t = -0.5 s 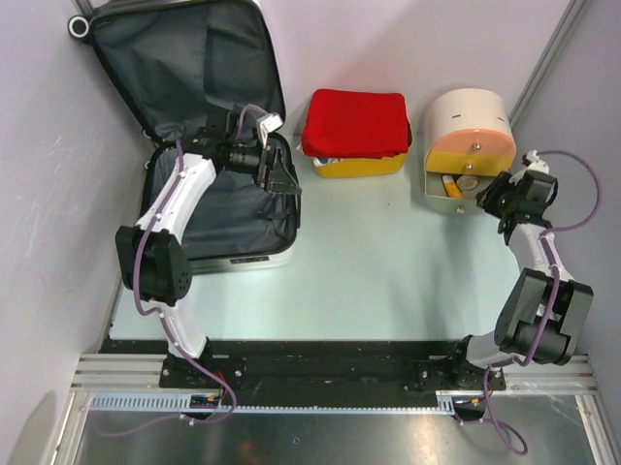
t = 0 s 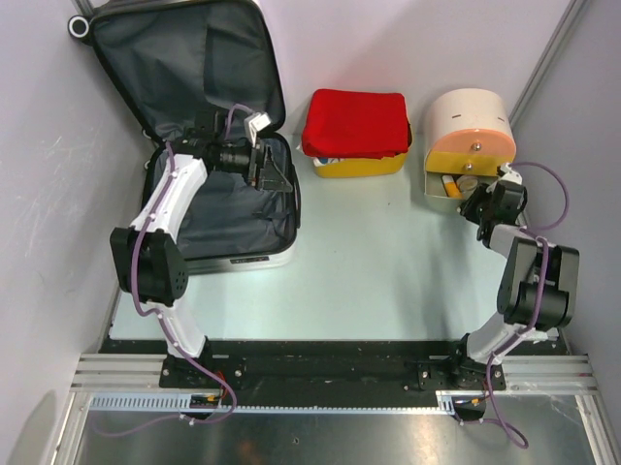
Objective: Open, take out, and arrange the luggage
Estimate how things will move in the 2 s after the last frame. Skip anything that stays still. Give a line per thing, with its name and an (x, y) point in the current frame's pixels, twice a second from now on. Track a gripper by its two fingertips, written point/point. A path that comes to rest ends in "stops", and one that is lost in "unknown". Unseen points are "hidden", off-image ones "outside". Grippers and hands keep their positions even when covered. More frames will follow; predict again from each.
cream and orange drawer cabinet: (470, 143) (467, 133) (467, 126) stops
pale green drawer: (463, 194) (459, 177) (461, 165) stops
orange tube with white cap: (451, 187) (449, 167) hidden hidden hidden
robot's left gripper: (282, 181)/(292, 188) (267, 177)/(279, 183) (263, 178)/(276, 183) (257, 172)/(273, 178) (215, 165)/(241, 170)
robot's right gripper: (462, 204)/(469, 207) (455, 179)/(462, 181) (455, 164)/(464, 168) (459, 146)/(483, 150) (420, 171)/(450, 165)

